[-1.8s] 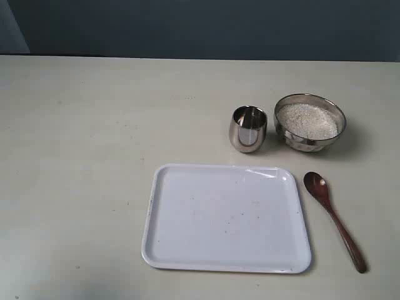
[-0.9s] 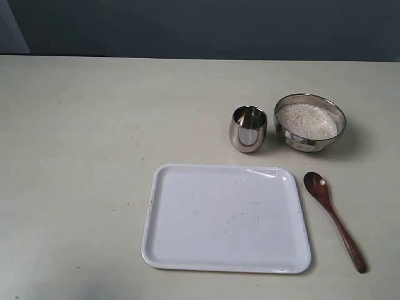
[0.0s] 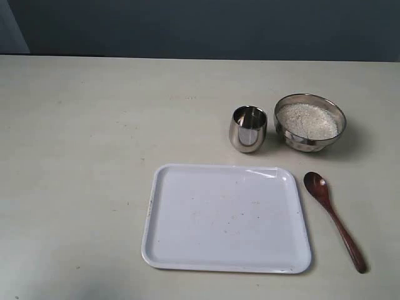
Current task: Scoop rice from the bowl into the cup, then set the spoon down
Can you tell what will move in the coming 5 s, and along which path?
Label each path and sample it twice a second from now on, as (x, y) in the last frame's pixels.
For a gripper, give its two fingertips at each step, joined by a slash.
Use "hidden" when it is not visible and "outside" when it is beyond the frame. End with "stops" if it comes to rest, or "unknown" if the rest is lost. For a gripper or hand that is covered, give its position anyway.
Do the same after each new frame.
robot's right gripper: outside outside outside outside outside outside outside (378, 182)/(378, 182) (331, 217)/(356, 214) (335, 254)/(358, 249) (334, 245)/(357, 240)

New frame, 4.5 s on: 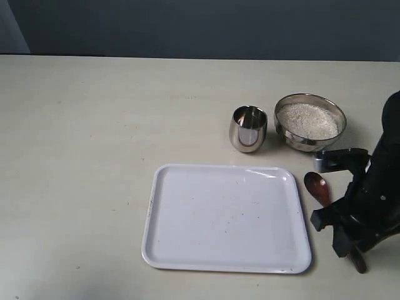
brown wooden spoon: (334, 217) (334, 217) (334, 217) (334, 217) (352, 193) (398, 73) (383, 110) (371, 106) (360, 103) (347, 104) (344, 113)
robot's right gripper: (335, 254)/(358, 249) (334, 245)/(357, 240) (335, 254)/(358, 249) (341, 257)/(355, 253) (363, 238)/(375, 235) outside outside (399, 118)/outside (393, 105)/(393, 94) (390, 104)/(389, 94) (384, 113)/(382, 103)

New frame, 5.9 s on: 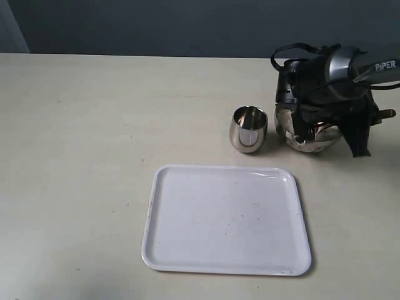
brown wooden spoon: (340, 122) (330, 121) (334, 121) (337, 119) (335, 124) (334, 125) (336, 119) (338, 115) (334, 115) (329, 117) (320, 116)
robot's right gripper: (378, 123)/(376, 113) (361, 126)/(360, 117) (369, 128)/(369, 118) (373, 125)/(374, 115) (371, 134)/(372, 125) (368, 137)/(370, 127) (371, 130)/(374, 121) (370, 136)/(374, 127) (367, 136)/(371, 127) (361, 139)/(366, 131) (350, 140)/(356, 132)

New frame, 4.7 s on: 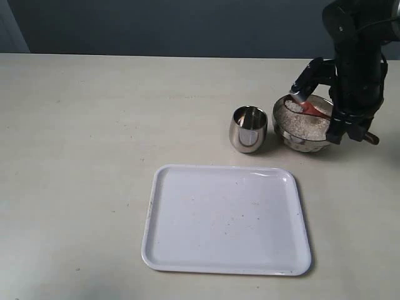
brown wooden spoon: (328, 118) (312, 115) (306, 115) (296, 117) (290, 118) (288, 116) (286, 113) (284, 109) (286, 105) stops
robot's right gripper: (358, 141)/(363, 133) (342, 138)/(347, 130) (335, 139)/(340, 131) (324, 141)/(330, 133) (318, 141)/(323, 133) (319, 136)/(324, 127) (319, 133)/(323, 124) (313, 128)/(317, 119) (315, 124)/(320, 115) stops

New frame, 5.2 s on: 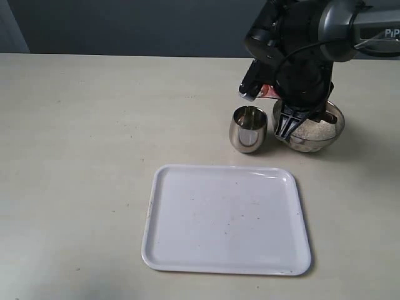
brown wooden spoon: (288, 103) (278, 101) (286, 112) (287, 107) (283, 107) (286, 110) (283, 109) (285, 113) (292, 119) (292, 115) (292, 120)
robot's right gripper: (317, 121)/(322, 112) (308, 118)/(313, 109) (317, 130)/(322, 120) (319, 124)/(324, 114) (315, 123)/(320, 113) (317, 121)/(322, 111) (320, 124)/(325, 114) (315, 130)/(319, 120) (327, 129)/(332, 119) (328, 125)/(332, 114) (328, 130)/(333, 119)

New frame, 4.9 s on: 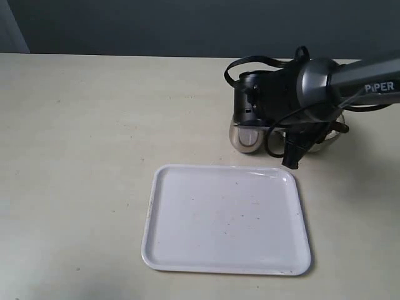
brown wooden spoon: (292, 118) (286, 127) (263, 143) (226, 171) (221, 188) (227, 205) (232, 215) stops
robot's right gripper: (328, 130)/(333, 119) (322, 139)/(328, 128) (290, 179)/(298, 170) (249, 206)/(256, 198) (239, 224)/(246, 216) (248, 239)/(255, 231) (254, 246)/(260, 238) (255, 246)/(263, 235) (245, 191)/(249, 187) (257, 112)/(257, 112) (321, 109)/(321, 109)

